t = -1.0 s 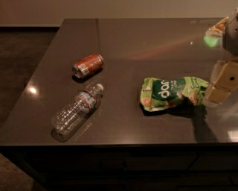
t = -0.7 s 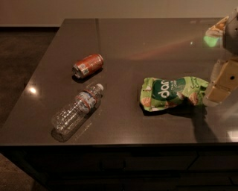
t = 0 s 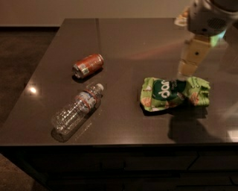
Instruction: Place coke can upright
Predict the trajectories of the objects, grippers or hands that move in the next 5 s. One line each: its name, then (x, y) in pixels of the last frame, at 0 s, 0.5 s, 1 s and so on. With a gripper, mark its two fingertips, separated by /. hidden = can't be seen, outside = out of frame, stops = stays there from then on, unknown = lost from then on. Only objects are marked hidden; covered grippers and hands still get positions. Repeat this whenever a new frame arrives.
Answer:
red coke can: (88, 66) (88, 66) (88, 66) (88, 66) (88, 66) (88, 66) (88, 66) (88, 66) (88, 66) (87, 64) (89, 54)
robot gripper: (181, 78)/(176, 23) (164, 66)/(153, 20) (149, 62)/(133, 21) (139, 65)/(117, 26) (132, 68)/(107, 33) (126, 69)/(98, 38) (121, 70)/(92, 42) (115, 72)/(87, 48) (109, 73)/(87, 55) (103, 68)/(88, 54) (103, 57)/(90, 43)

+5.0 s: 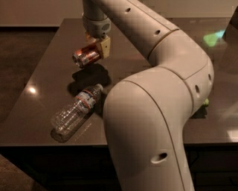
red coke can: (89, 54) (96, 40) (103, 29) (107, 32) (110, 35) (113, 35) (116, 35) (118, 35) (120, 36) (120, 38) (120, 42)
robot gripper: (103, 57)/(90, 43) (112, 42)/(96, 28) (119, 29)/(102, 18) (119, 27)/(103, 19) (119, 25)/(104, 21) (122, 25)/(106, 22) (124, 25)/(109, 23) (126, 25)/(110, 24) (128, 25)/(111, 25) (129, 26)/(111, 28) (130, 30)/(111, 32)

